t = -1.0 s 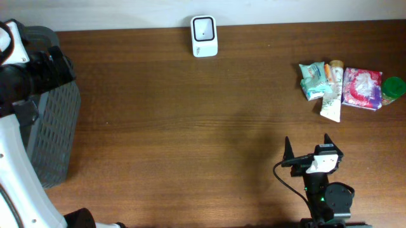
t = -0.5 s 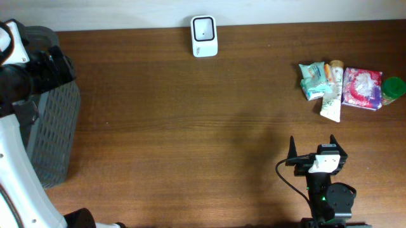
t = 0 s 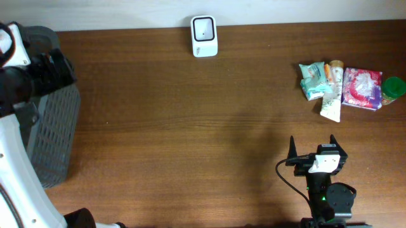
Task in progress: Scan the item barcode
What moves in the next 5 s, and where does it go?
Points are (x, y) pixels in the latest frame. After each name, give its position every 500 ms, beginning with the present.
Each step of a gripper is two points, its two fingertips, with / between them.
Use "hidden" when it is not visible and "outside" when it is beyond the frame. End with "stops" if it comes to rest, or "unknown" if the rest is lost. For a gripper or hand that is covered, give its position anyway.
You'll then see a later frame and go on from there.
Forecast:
robot's left gripper: (31, 84)/(71, 66) (82, 93)/(126, 97) (112, 151)/(148, 160) (115, 140)/(150, 149) (104, 146)/(137, 144) stops

